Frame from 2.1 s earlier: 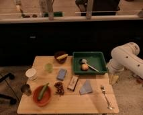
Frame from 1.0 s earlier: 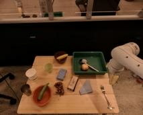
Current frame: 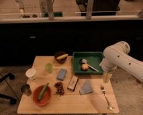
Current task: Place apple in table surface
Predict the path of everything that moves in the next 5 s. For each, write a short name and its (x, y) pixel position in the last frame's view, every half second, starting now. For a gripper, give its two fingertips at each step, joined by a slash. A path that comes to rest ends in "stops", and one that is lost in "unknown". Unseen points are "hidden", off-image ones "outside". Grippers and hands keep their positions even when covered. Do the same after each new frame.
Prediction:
robot's right gripper: (104, 83)/(99, 67) (100, 81)/(95, 66) (98, 80)/(92, 65) (96, 78)/(90, 64) (93, 77)/(87, 63) (93, 77)/(88, 63) (92, 76)/(87, 63) (91, 75)/(86, 63) (91, 75)/(85, 63) stops

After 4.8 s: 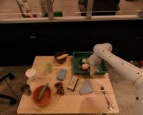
robot's right gripper: (90, 75)/(85, 63) (89, 75)/(84, 63) (89, 74)/(84, 62) (87, 72)/(82, 60) (87, 70)/(82, 58) (86, 71)/(82, 59) (87, 71)/(80, 60) (88, 70)/(79, 60) (88, 69)/(79, 61) (89, 69)/(79, 61) (90, 70)/(79, 63)

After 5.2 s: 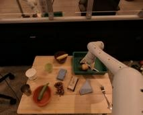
orange-red apple: (85, 67) (85, 67) (86, 67) (86, 66) (86, 65) (86, 64) (86, 64) (85, 66) (84, 68) (83, 69) (81, 69)
robot's right gripper: (90, 70)/(79, 64) (87, 70)/(82, 67) (85, 68)/(84, 68) (86, 67)/(85, 67) (86, 65)/(86, 65) (87, 62)/(86, 61) (87, 66)/(83, 63) (84, 67)/(83, 66) (84, 70)/(81, 68) (83, 71)/(82, 70) (84, 73)/(80, 70)

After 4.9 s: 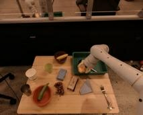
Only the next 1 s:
orange-red apple: (82, 69) (80, 69) (82, 66)
robot's right gripper: (84, 73)/(79, 70) (82, 73)/(81, 72) (83, 69)/(82, 68)

